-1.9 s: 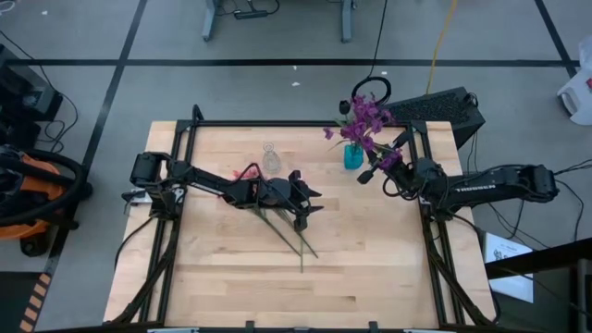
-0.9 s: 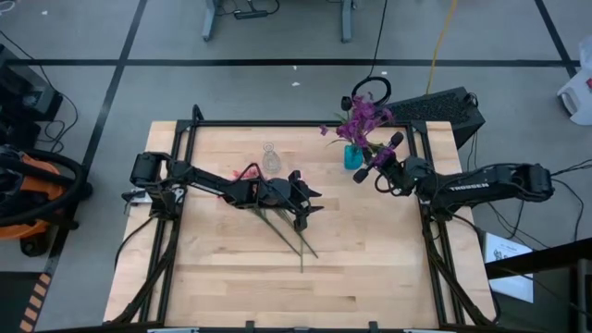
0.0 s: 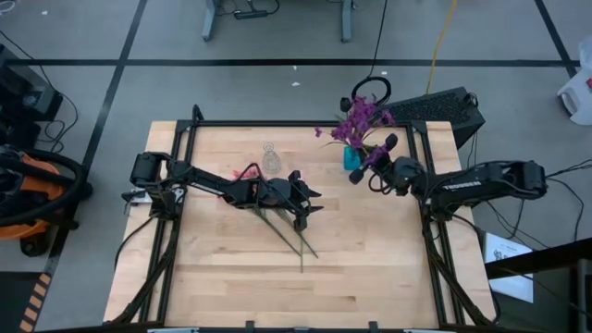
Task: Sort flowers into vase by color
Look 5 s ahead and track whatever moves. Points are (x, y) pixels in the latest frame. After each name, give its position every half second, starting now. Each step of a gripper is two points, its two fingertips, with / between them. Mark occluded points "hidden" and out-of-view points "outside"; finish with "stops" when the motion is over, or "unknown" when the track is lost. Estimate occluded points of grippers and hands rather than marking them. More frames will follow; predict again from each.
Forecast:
robot's left gripper: (321, 195)/(323, 207) (321, 195)/(323, 207) (321, 195)/(323, 207) (320, 196)/(322, 207) (321, 196)/(322, 207) (321, 196)/(322, 207) (310, 199)/(312, 210) (293, 218)/(297, 227) (272, 219)/(280, 226) (253, 215)/(264, 216) (257, 213)/(267, 213)
robot's right gripper: (351, 142)/(352, 142) (352, 142)/(353, 141) (351, 142)/(357, 137) (353, 143)/(365, 132) (355, 156)/(370, 140) (359, 172)/(371, 154) (354, 205)/(361, 186) (341, 225)/(347, 205) (333, 231)/(339, 212) (333, 240)/(336, 219) (333, 240)/(336, 219)

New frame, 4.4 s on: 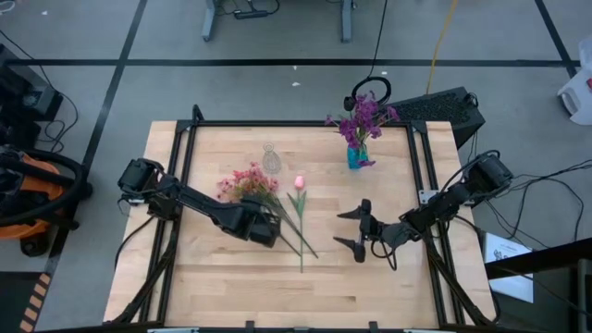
pink blossom sprig: (251, 207) (254, 205) (257, 203) (258, 201) (247, 201) (261, 198) (265, 203) (269, 201) (271, 195) (272, 183) (279, 165)
pink blossom sprig: (271, 200) (277, 202) (284, 204) (288, 206) (287, 206) (287, 206) (287, 207) stops
robot's left gripper: (256, 215)/(267, 217) (256, 215)/(267, 215) (256, 213)/(265, 213) (257, 215)/(258, 215) (243, 216)/(244, 216) (253, 209)/(253, 210) (256, 216)/(256, 216) (255, 207)/(255, 207) (255, 206)/(255, 207) (252, 196)/(252, 196) (265, 180)/(265, 181)
robot's right gripper: (333, 238)/(337, 217) (333, 240)/(336, 219) (333, 240)/(336, 218) (333, 240)/(336, 218) (333, 240)/(336, 218) (330, 239)/(333, 218) (321, 237)/(324, 215) (311, 233)/(314, 218) (291, 223)/(291, 222) (290, 221)/(290, 221) (284, 225)/(284, 224)

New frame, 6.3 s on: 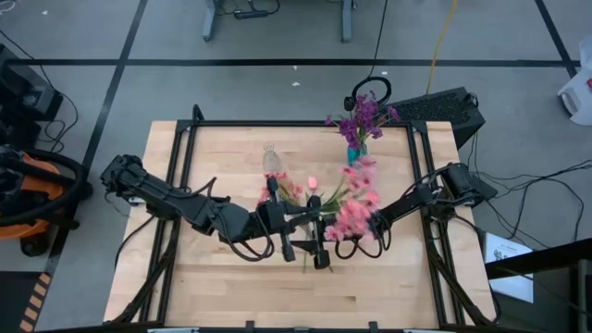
pink blossom sprig: (339, 205) (339, 205) (330, 206) (312, 208) (307, 208) (291, 182) (267, 139) (242, 95) stops
robot's left gripper: (319, 208)/(319, 209) (322, 209)/(322, 210) (319, 206)/(321, 214) (311, 202)/(314, 215) (309, 202)/(312, 215) (309, 208)/(309, 209) (273, 146)/(273, 147) (254, 103)/(254, 103) (251, 86)/(252, 86) (248, 97)/(249, 97) (248, 103)/(249, 103)
robot's right gripper: (287, 241)/(285, 224) (286, 232)/(286, 228) (284, 231)/(284, 231) (283, 233)/(283, 233) (283, 232)/(283, 232) (283, 232)/(283, 231) (285, 236)/(285, 227) (287, 238)/(288, 227) (289, 228)/(291, 218) (293, 212)/(298, 203) (293, 201)/(299, 193)

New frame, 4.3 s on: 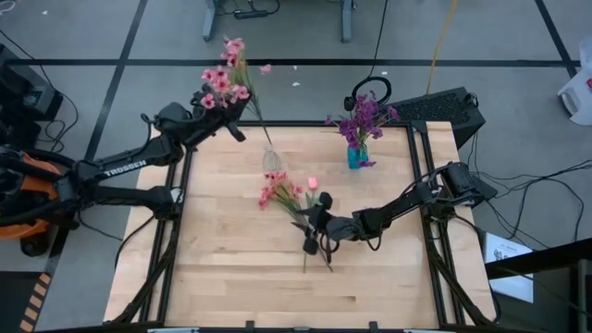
pink blossom sprig: (239, 89) (238, 93) (238, 96) (242, 100) (250, 103) (252, 107) (253, 111) (255, 115) (257, 119) stops
robot's left gripper: (251, 93)/(251, 93) (248, 102)/(249, 102) (246, 101)/(246, 101) (252, 103)/(252, 103) (258, 106)/(258, 106) (267, 113)/(267, 113) (261, 117)/(262, 118) (263, 120)/(264, 121) (264, 121)/(266, 124) (266, 128)/(269, 132) (260, 128)/(268, 139)
robot's right gripper: (291, 222)/(295, 212) (293, 204)/(299, 196) stops

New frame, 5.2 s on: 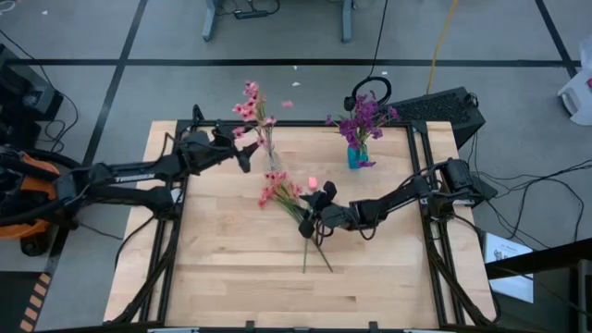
pink blossom sprig: (291, 209) (291, 209) (291, 209) (291, 209) (291, 209) (291, 209) (291, 209) (291, 207) (283, 196) (275, 184) (267, 173)
robot's left gripper: (253, 128)/(263, 141) (243, 137)/(252, 151) (247, 161)/(253, 175) (249, 181)/(253, 196) (250, 188)/(252, 204) (249, 197)/(251, 214) (251, 198)/(252, 214) stops
robot's right gripper: (293, 205)/(299, 197) (292, 209)/(296, 201) (287, 215)/(295, 203) (288, 210)/(298, 197) (283, 216)/(295, 202) (286, 211)/(300, 198) (286, 213)/(299, 201) (289, 209)/(295, 203) (290, 208)/(290, 208) (284, 199)/(284, 199) (271, 174)/(271, 174)

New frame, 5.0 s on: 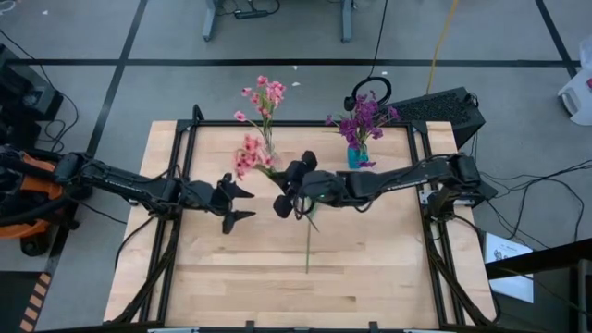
pink blossom sprig: (267, 173) (258, 171) (253, 177) (253, 178) (253, 178) (254, 178) (255, 178) (256, 177) (257, 176) (258, 179) (260, 190)
robot's left gripper: (255, 197)/(256, 213) (262, 186)/(263, 204) (270, 195)/(269, 213) (267, 198)/(267, 215) (271, 203)/(268, 221) (275, 205)/(274, 216) (275, 210)/(275, 211) (274, 209)/(273, 217) (274, 210)/(273, 217) (274, 208)/(274, 209) (271, 205)/(271, 206)
robot's right gripper: (271, 174)/(271, 174) (256, 176)/(257, 175) (253, 182)/(253, 181) (253, 182)/(253, 181) (254, 180)/(254, 179) (254, 180)/(254, 179) (254, 180)/(254, 179) (254, 179)/(254, 179) (255, 178)/(255, 177) (255, 178)/(256, 177) (257, 193)/(261, 184)

